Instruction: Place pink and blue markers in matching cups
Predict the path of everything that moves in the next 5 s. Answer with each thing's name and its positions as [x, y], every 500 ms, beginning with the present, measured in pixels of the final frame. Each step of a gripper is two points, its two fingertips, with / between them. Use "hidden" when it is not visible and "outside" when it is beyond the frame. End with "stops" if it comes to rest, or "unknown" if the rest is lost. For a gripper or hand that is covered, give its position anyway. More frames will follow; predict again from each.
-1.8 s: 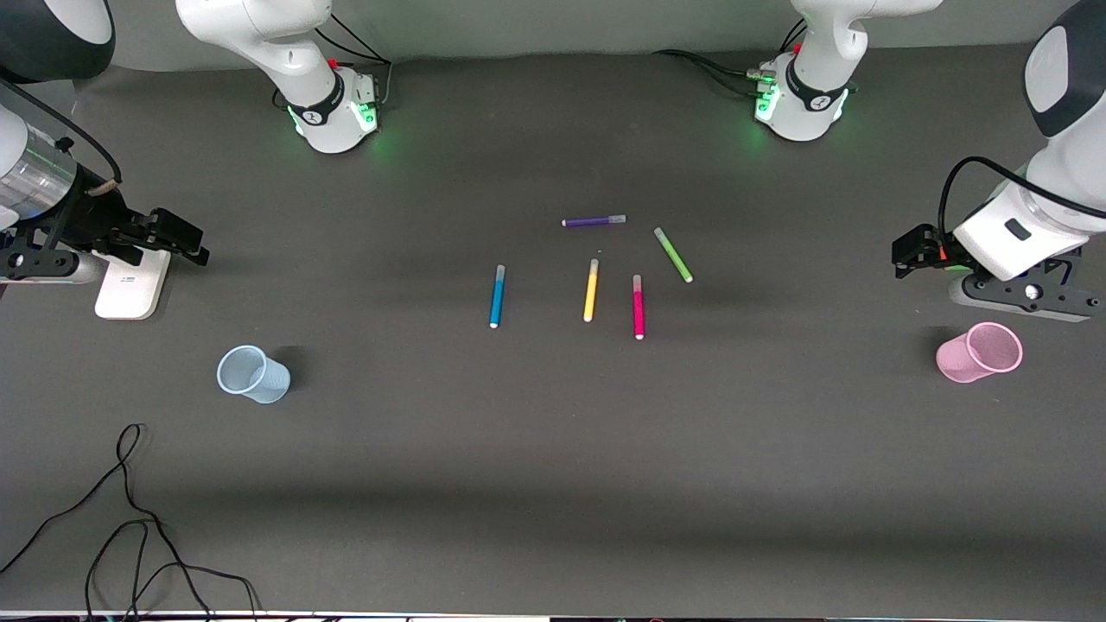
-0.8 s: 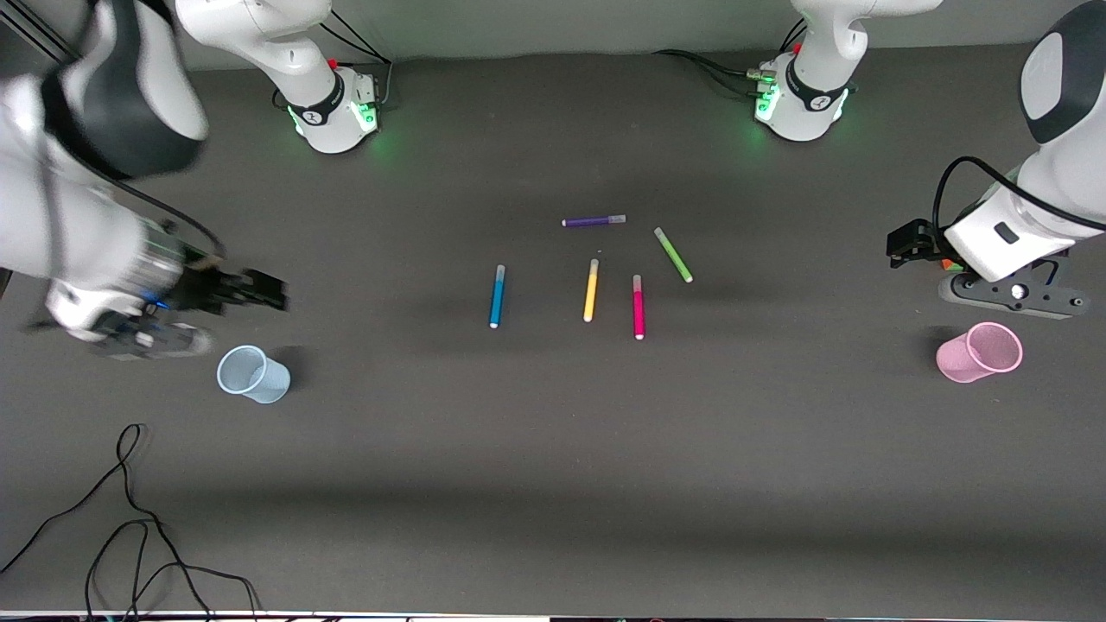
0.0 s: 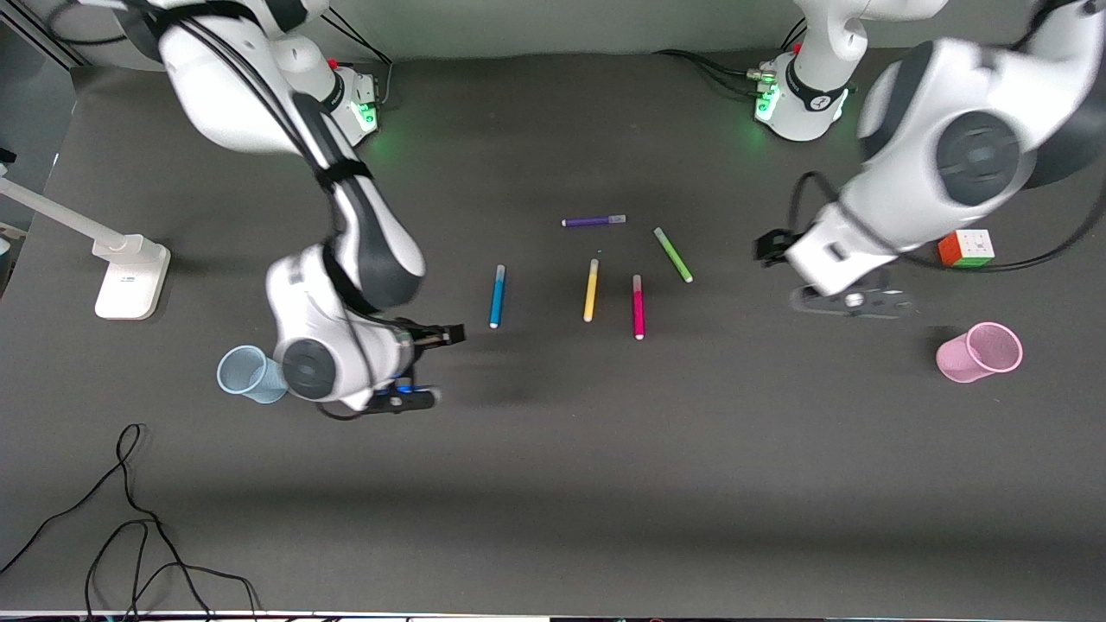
blue marker: [498, 295] [498, 295] hidden hidden hidden [468, 325] [388, 347] [262, 373] [193, 380] [203, 380] [217, 380]
pink marker: [638, 306] [638, 306] hidden hidden hidden hidden hidden hidden hidden [994, 346] [1009, 353]
robot's left gripper: [771, 260]/[834, 265] [663, 293]/[717, 301] [627, 306]/[673, 312] [615, 298]/[658, 301] [621, 303]/[654, 304] [625, 312]/[648, 313] [630, 312]/[638, 313] [668, 312]/[677, 312] [809, 303]/[822, 304] [978, 334]/[992, 339] [1034, 350]/[1046, 358]
robot's right gripper: [405, 336]/[453, 330] [456, 320]/[500, 315] [466, 317]/[504, 313] [477, 313]/[499, 312] [488, 311]/[496, 310] [466, 337]/[475, 338] [373, 368]/[383, 370] [235, 389]/[245, 393] [172, 388]/[181, 393] [183, 385]/[191, 389] [202, 382]/[210, 385]

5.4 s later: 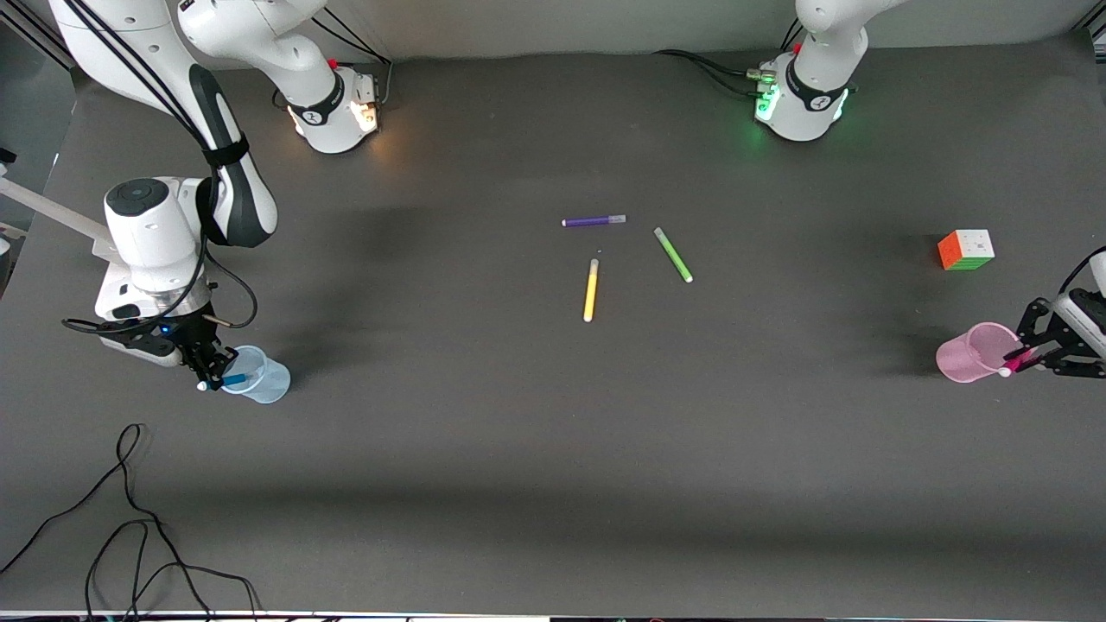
pink marker: [1023, 359] [1013, 361] [1000, 361] [985, 357] [969, 356] stops
robot's left gripper: [1007, 359]/[1015, 368] [995, 361]/[1002, 370] [985, 363]/[991, 371] [964, 351]/[970, 360] [966, 344]/[984, 372] [984, 339]/[1018, 387] [975, 317]/[1026, 360] [904, 295]/[968, 306] [875, 277]/[941, 281] [871, 267]/[936, 264] [872, 269]/[938, 267]
robot's right gripper: [208, 384]/[217, 387] [191, 376]/[230, 390] [173, 370]/[218, 388] [129, 340]/[180, 364] [109, 299]/[165, 317] [114, 272]/[171, 286] [123, 270]/[179, 281] [121, 256]/[178, 264] [117, 255]/[175, 261] [113, 256]/[172, 262] [123, 263]/[182, 269]

